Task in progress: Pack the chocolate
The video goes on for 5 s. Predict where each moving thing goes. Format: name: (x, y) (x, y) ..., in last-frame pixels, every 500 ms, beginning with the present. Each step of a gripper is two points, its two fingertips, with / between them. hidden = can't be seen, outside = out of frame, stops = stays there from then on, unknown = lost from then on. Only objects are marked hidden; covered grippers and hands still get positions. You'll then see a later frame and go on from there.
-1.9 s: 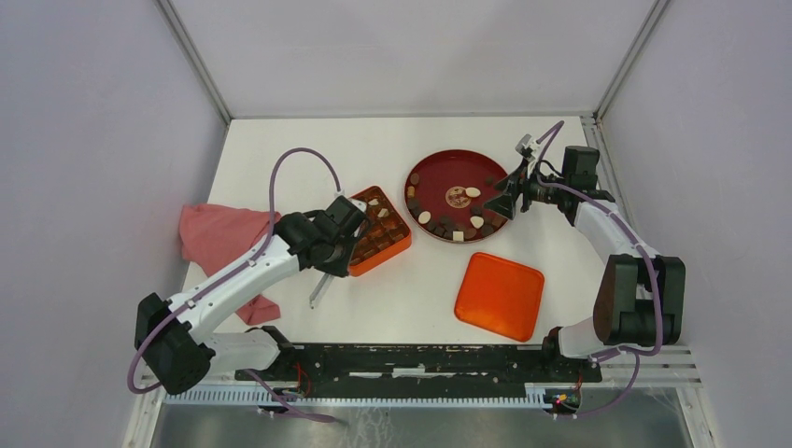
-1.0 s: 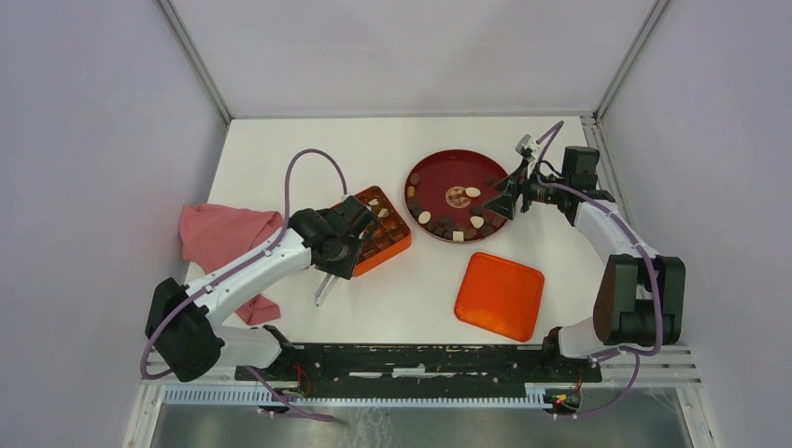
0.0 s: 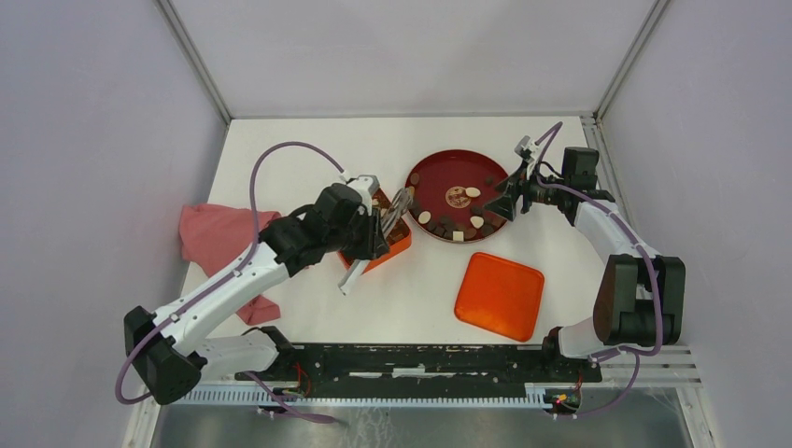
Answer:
metal tongs: (375, 241) (393, 242) (403, 243) (418, 240) (433, 230) (436, 221) (436, 212) (434, 209) stops
robot's left gripper: (380, 248)/(389, 249) (406, 245)/(414, 247) (407, 248)/(415, 252) (422, 248)/(430, 252) (436, 239)/(444, 243) (443, 220)/(451, 226) (428, 215)/(437, 223) (428, 207)/(437, 216) (425, 208)/(434, 217) (430, 205)/(439, 214) (431, 206)/(438, 213)
robot's right gripper: (484, 205)/(494, 188) (489, 202)/(501, 185) (493, 204)/(505, 183) (487, 206)/(499, 178) (492, 205)/(505, 179) (513, 203)/(530, 181) (520, 205)/(538, 184) (518, 207)/(536, 187) stops

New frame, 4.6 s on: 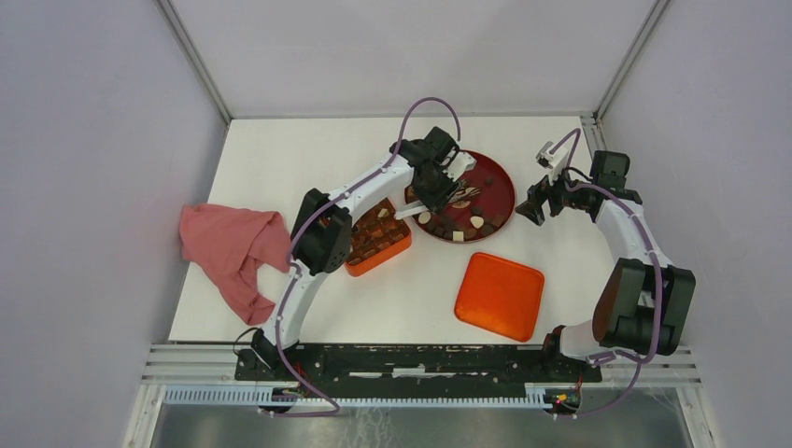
metal tongs: (438, 203) (436, 204) (431, 206) (421, 210) (400, 221) (368, 236) (349, 246) (344, 245) (335, 250) stops
white oval chocolate: (473, 192) (470, 190) (466, 189) (456, 192) (435, 195) (402, 202) (379, 210) (370, 208) (360, 210) stops
robot's left gripper: (431, 205)/(440, 214) (431, 206)/(438, 213) (426, 212)/(434, 218) (418, 218)/(426, 224) (401, 222)/(411, 228) (364, 245)/(375, 250) (344, 253)/(356, 257) (341, 249)/(353, 253) (333, 252)/(346, 254) stops
robot's right gripper: (517, 208)/(534, 187) (516, 209)/(533, 188) (515, 209)/(531, 188) (514, 208)/(529, 188) (506, 208)/(520, 187) (479, 217)/(489, 194) (447, 232)/(453, 207) (432, 222)/(440, 199) (377, 196)/(385, 185) (383, 202)/(393, 192) (386, 205)/(390, 202)

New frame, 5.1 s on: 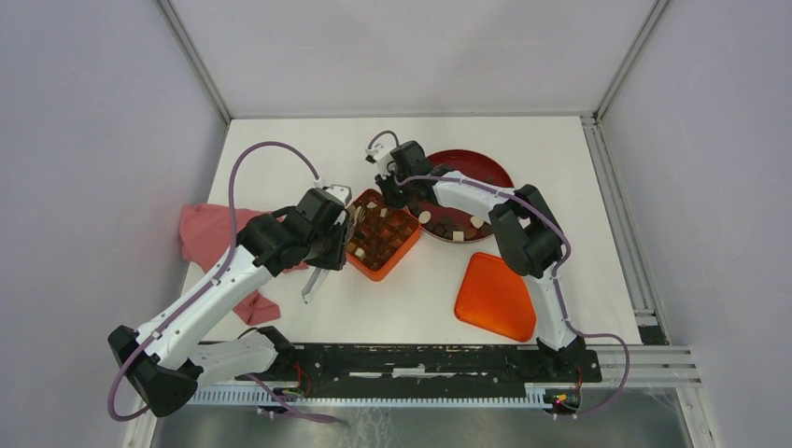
metal tongs: (333, 252) (334, 251) (336, 249) (336, 251) (333, 260) (336, 266) (343, 265) (344, 266) (346, 264) (346, 265) (364, 251)
orange chocolate box: (377, 234) (376, 223) (374, 212) (371, 216) (367, 243) (363, 250) stops
white oval chocolate: (359, 212) (363, 208) (366, 203) (366, 205) (362, 219) (365, 227) (369, 230) (369, 234) (371, 239) (374, 246) hidden
robot's left gripper: (331, 257)/(344, 260) (334, 254)/(347, 257) (338, 249)/(350, 252) (338, 251)/(350, 254) (334, 262)/(346, 265) (335, 273)/(346, 276) (341, 273)/(352, 276) (342, 274)/(354, 277) (345, 273)/(357, 276) (342, 272)/(356, 276) (364, 258)/(374, 260)
robot's right gripper: (387, 202)/(388, 201) (382, 188)/(382, 188) (377, 165)/(377, 165) (375, 177)/(375, 177) (373, 208)/(373, 208) (369, 213)/(379, 204) (408, 184)/(419, 172) (425, 196)/(436, 183) (429, 191)/(440, 178) (431, 191)/(441, 178) (439, 187)/(450, 172)

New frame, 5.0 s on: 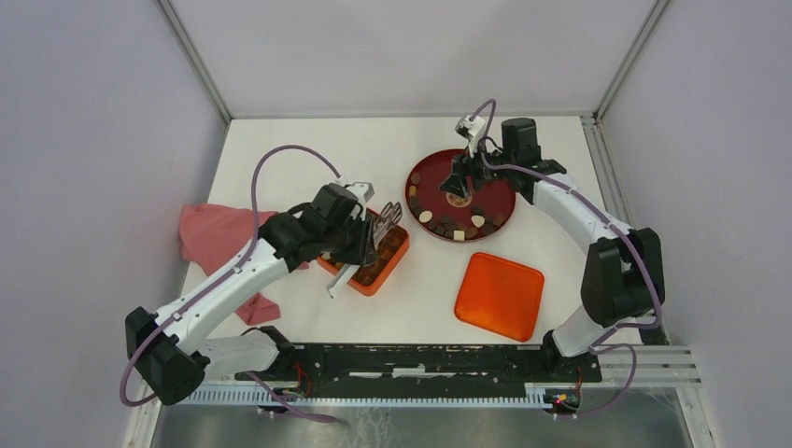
metal tongs: (365, 250) (413, 230) (450, 220) (459, 213) (466, 204) (467, 203) (468, 205) (468, 205) (460, 196) (455, 202) (458, 204)
robot's left gripper: (366, 257)/(377, 258) (413, 233)/(423, 235) (447, 228)/(457, 232) (449, 224)/(460, 229) (461, 208)/(471, 212) (464, 205)/(474, 210) (461, 207)/(472, 212) (461, 209)/(470, 213) (457, 201)/(465, 204) (452, 210)/(459, 213) (450, 215)/(461, 219)
robot's right gripper: (441, 186)/(451, 172) (479, 186)/(492, 172) (481, 187)/(493, 173) (486, 185)/(497, 172) (500, 181)/(513, 169) stops

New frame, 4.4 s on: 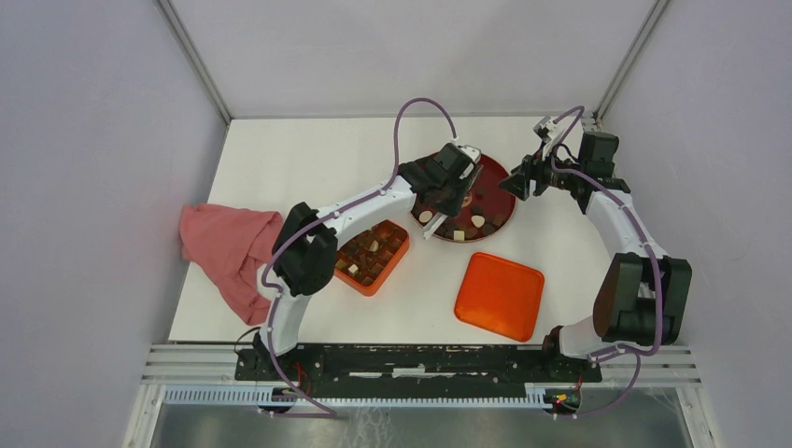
metal tongs: (454, 202) (457, 204) (461, 205) (462, 210) (462, 214) (458, 212) (452, 210) (438, 212) (420, 219) (388, 231) (352, 246)
dark chocolate piece: (486, 191) (486, 191) (486, 191) (485, 189) (483, 186) (479, 181) (474, 178) (464, 176) (448, 180) (415, 188) (375, 196)
robot's left gripper: (452, 209)/(459, 212) (450, 215)/(461, 218) (450, 217)/(464, 222) (452, 218)/(465, 223) (451, 221)/(461, 225) (450, 220)/(459, 224) (446, 215)/(456, 219) (435, 215)/(445, 219) (420, 228)/(430, 231) (389, 235)/(399, 239) (348, 249)/(360, 252)
robot's right gripper: (499, 183)/(511, 172) (499, 183)/(511, 172) (499, 184)/(511, 172) (499, 184)/(510, 172) (499, 183)/(510, 172) (499, 183)/(511, 171) (500, 181)/(512, 169) (500, 182)/(512, 170) (498, 185)/(510, 173) (480, 191)/(491, 177) (416, 220)/(422, 200)

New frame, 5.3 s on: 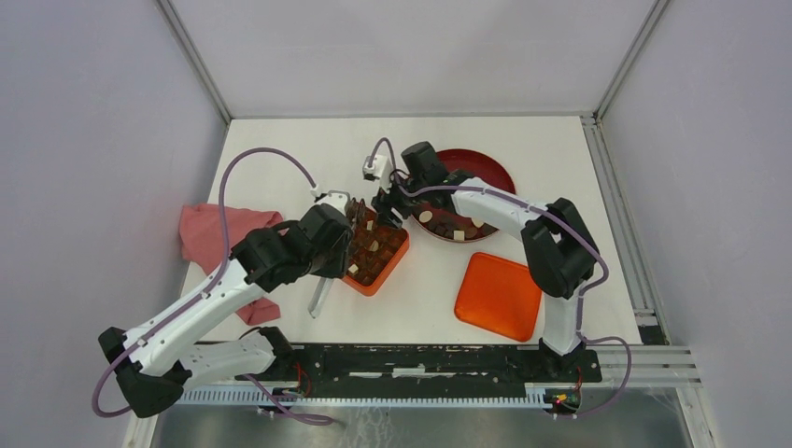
metal tongs: (335, 257) (332, 263) (329, 268) (329, 267) (335, 263) (342, 267) (348, 272) (356, 274) (359, 275) (359, 275) (362, 263)
dark chocolate piece: (355, 207) (351, 213) (348, 217) (349, 214) (355, 209) (361, 216) (366, 222) (373, 227) (376, 231) (377, 234) hidden
robot's left gripper: (335, 262)/(347, 264) (331, 269)/(343, 270) (330, 273)/(341, 274) (329, 270)/(340, 271) (337, 266)/(348, 267) (343, 276)/(354, 277) (349, 278)/(360, 279) (355, 278)/(365, 279) (359, 280)/(369, 281) (357, 280)/(370, 281) (364, 267)/(375, 268)
robot's right gripper: (378, 221)/(385, 202) (387, 226)/(395, 209) (388, 219)/(388, 219) (386, 199)/(386, 199) (384, 215)/(384, 215) (384, 229)/(384, 228) (381, 232)/(385, 225) (408, 199)/(413, 191) (438, 202)/(444, 194) (441, 203)/(447, 195) (458, 198)/(466, 188)

